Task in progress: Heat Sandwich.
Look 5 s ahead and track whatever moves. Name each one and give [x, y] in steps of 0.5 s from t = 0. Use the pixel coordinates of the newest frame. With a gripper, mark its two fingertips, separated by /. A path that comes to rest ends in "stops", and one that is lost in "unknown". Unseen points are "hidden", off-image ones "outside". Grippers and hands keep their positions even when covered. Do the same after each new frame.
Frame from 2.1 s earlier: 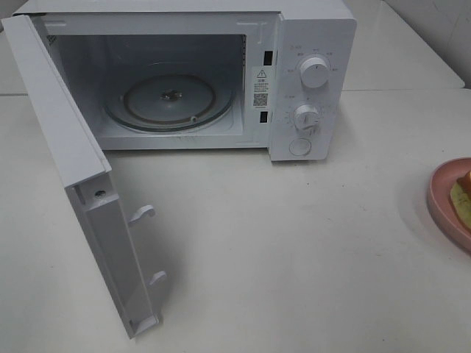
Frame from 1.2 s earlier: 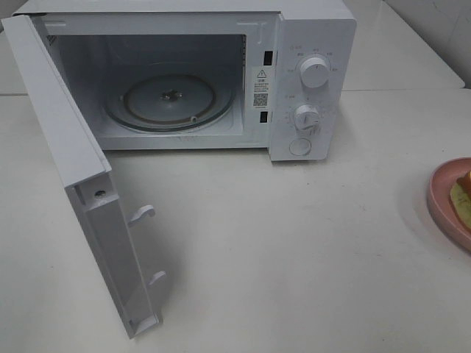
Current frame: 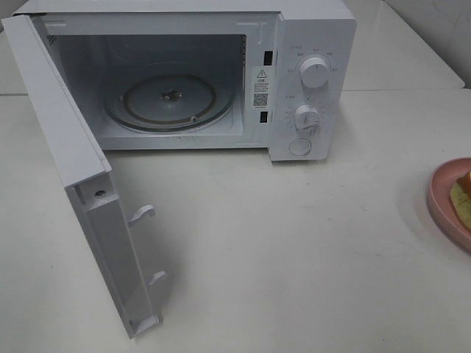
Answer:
white microwave door: [80, 173] [80, 173] [80, 173] [80, 173] [80, 173] [80, 173] [105, 159] [155, 93] [155, 98] [155, 95] [155, 93]
black robot gripper: outside outside outside outside outside outside [44, 106]/[57, 132] [118, 90]/[131, 121] [180, 76]/[196, 109] [215, 72]/[234, 101] [237, 74]/[258, 101]

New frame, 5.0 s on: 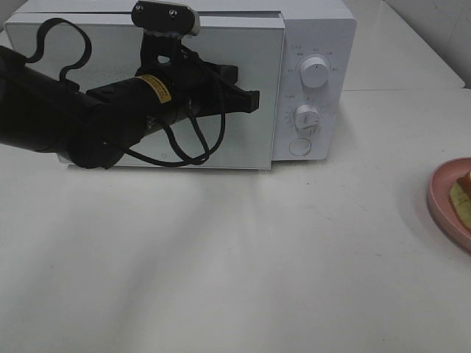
black robot gripper: [237, 74]/[258, 101] [257, 72]/[280, 97] [266, 74]/[289, 99] [268, 71]/[292, 97] [261, 74]/[286, 97] [244, 81]/[269, 97] [217, 139]/[244, 155] [171, 212]/[203, 223] [69, 208]/[139, 220] [1, 198]/[72, 204] outside

